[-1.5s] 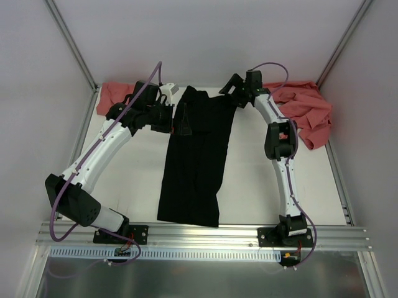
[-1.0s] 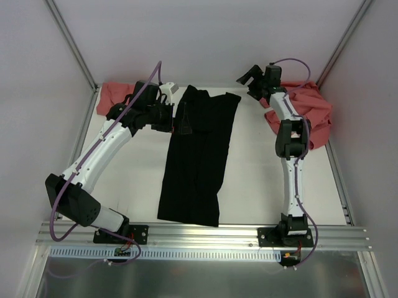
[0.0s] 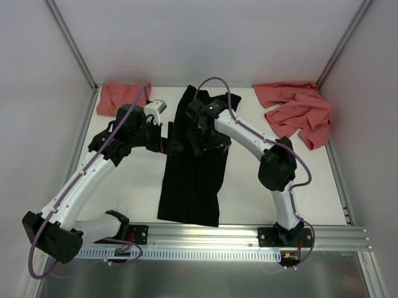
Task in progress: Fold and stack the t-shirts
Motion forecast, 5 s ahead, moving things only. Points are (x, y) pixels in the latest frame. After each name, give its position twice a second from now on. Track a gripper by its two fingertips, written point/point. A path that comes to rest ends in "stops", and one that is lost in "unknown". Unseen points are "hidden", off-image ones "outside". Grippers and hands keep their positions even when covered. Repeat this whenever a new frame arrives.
black t-shirt: (197, 158) (197, 158) (197, 158) (197, 158) (198, 158) (202, 158) (204, 157) stops
robot's left gripper: (165, 141)/(182, 146) (167, 146)/(184, 151) (167, 148)/(184, 153) (167, 148)/(184, 153) (168, 148)/(185, 152) (168, 148)/(186, 152) (169, 148)/(186, 152) (165, 164)/(181, 168) (170, 151)/(186, 154) (167, 154)/(184, 156) (170, 152)/(187, 153)
robot's right gripper: (202, 157)/(223, 151) (197, 166)/(217, 160) (185, 166)/(204, 161) (186, 161)/(205, 158) (187, 161)/(206, 158) (193, 161)/(212, 158) (202, 159)/(221, 156) (227, 155)/(249, 154) (201, 132)/(222, 129) (209, 132)/(228, 131) (200, 132)/(218, 133)

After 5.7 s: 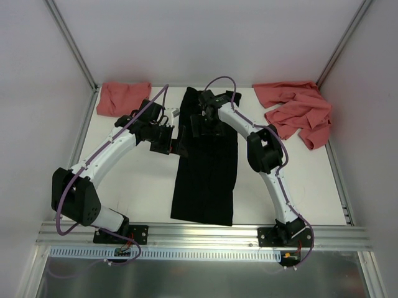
black t-shirt: (206, 157) (207, 154) (210, 145) stops
robot's left gripper: (170, 153)/(187, 155) (169, 154)/(186, 156) (169, 154)/(186, 156) (175, 156)/(190, 157) (172, 203)/(184, 197) (175, 201)/(187, 195) (187, 203)/(200, 198) (189, 202)/(202, 198) (190, 202)/(203, 198) (191, 202)/(199, 200) (191, 202)/(191, 202)
robot's right gripper: (196, 142)/(214, 142) (196, 136)/(214, 137) (199, 123)/(215, 127) (209, 128)/(227, 130) (238, 197)/(258, 200) (227, 195)/(247, 198) (219, 195)/(234, 198) (224, 205)/(236, 208) (227, 207)/(236, 209) (225, 207)/(225, 207) (227, 206)/(227, 206)

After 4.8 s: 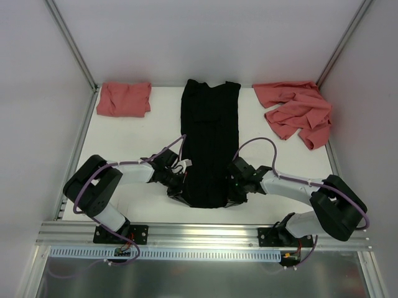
black t-shirt: (210, 145) (210, 146) (211, 150) (212, 148) (213, 134) stops
robot's left gripper: (192, 204)/(192, 204) (189, 201)/(189, 201) (186, 203)/(186, 203) (186, 205)/(186, 205) (207, 166)/(207, 166) (190, 152)/(190, 152) (184, 145)/(199, 140) (179, 142)/(195, 138) (200, 140)/(212, 132) (205, 152)/(218, 146) (195, 158)/(210, 154)
robot's right gripper: (225, 206)/(225, 206) (231, 207)/(231, 207) (238, 213)/(238, 213) (239, 216)/(239, 216) (231, 166)/(231, 166) (231, 155)/(231, 155) (231, 124)/(240, 126) (238, 133)/(251, 138) (241, 137)/(255, 141) (243, 141)/(257, 146) (243, 144)/(257, 149)

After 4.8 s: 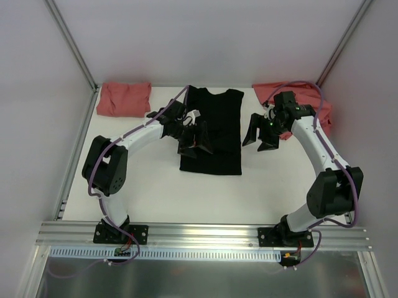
robot's left gripper: (197, 156)/(212, 152) (195, 156)/(211, 152) (195, 156)/(211, 152) (199, 150)/(215, 146) (203, 137)/(218, 133) (205, 125)/(221, 122) (194, 150)/(210, 146) (210, 150)/(225, 145) (211, 141)/(226, 135) (196, 133)/(211, 128) (175, 167)/(188, 161)
robot's right gripper: (243, 145)/(257, 150) (243, 144)/(257, 149) (243, 144)/(257, 149) (243, 143)/(257, 148) (243, 145)/(257, 149) (242, 146)/(256, 151) (242, 149)/(256, 153) (243, 149)/(257, 153) (244, 148)/(258, 153) (240, 154)/(258, 160) (235, 164)/(252, 171)

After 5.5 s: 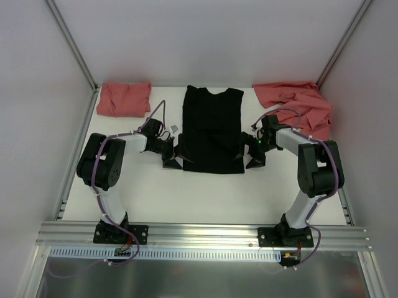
black t-shirt: (213, 131) (213, 131) (213, 131) (213, 131) (213, 131) (216, 142) (214, 154) (211, 162) (211, 158) (212, 151) (211, 147)
robot's left gripper: (182, 168)/(193, 161) (191, 171)/(199, 166) (191, 171)/(199, 166) (191, 171)/(199, 166) (195, 170)/(195, 170) (193, 180)/(193, 180) (187, 192)/(187, 192) (183, 199)/(183, 199) (187, 192)/(187, 192) (196, 164)/(196, 164) (192, 144)/(192, 144)
robot's right gripper: (231, 160)/(246, 168) (229, 158)/(241, 167) (232, 168)/(245, 176) (232, 168)/(245, 175) (236, 171)/(236, 171) (241, 184)/(241, 184) (245, 197)/(245, 197) (246, 201)/(246, 201) (247, 195)/(247, 195) (245, 171)/(245, 171) (241, 149)/(241, 149)

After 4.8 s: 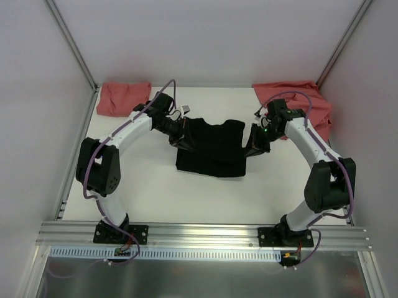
black t-shirt: (211, 148) (211, 145) (210, 141) (210, 140) (210, 140) (210, 140) (210, 133) (210, 128) stops
robot's left gripper: (196, 150)/(196, 150) (190, 136)/(190, 136) (189, 132)/(200, 121) (183, 122)/(195, 113) (176, 136)/(189, 129) (172, 139)/(185, 132) (168, 143)/(182, 136) (168, 146)/(183, 138) (181, 127)/(195, 122) (203, 118)/(212, 110) (205, 107)/(213, 100)
robot's right gripper: (243, 157)/(243, 157) (239, 137)/(239, 137) (235, 128)/(240, 131) (231, 124)/(246, 132) (203, 129)/(219, 135) (199, 134)/(215, 139) (197, 114)/(210, 123) (214, 97)/(224, 107) (237, 73)/(248, 83) (237, 115)/(250, 126) (241, 136)/(256, 145)

